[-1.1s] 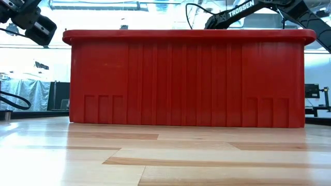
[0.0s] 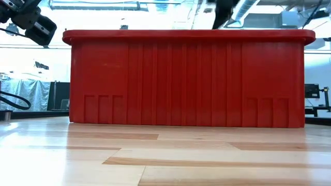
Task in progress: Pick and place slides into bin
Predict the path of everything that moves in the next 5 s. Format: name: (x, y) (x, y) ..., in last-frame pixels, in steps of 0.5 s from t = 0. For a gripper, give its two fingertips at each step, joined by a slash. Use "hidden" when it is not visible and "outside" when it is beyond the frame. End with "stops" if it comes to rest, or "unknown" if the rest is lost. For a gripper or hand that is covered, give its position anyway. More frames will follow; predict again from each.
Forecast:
robot's left gripper: outside outside outside outside outside outside outside (30, 10)/outside (23, 31)/(5, 16) (20, 51)/(2, 38) (19, 56)/(1, 43)
robot's right gripper: (212, 34)/(212, 34) outside outside outside outside outside outside outside outside stops

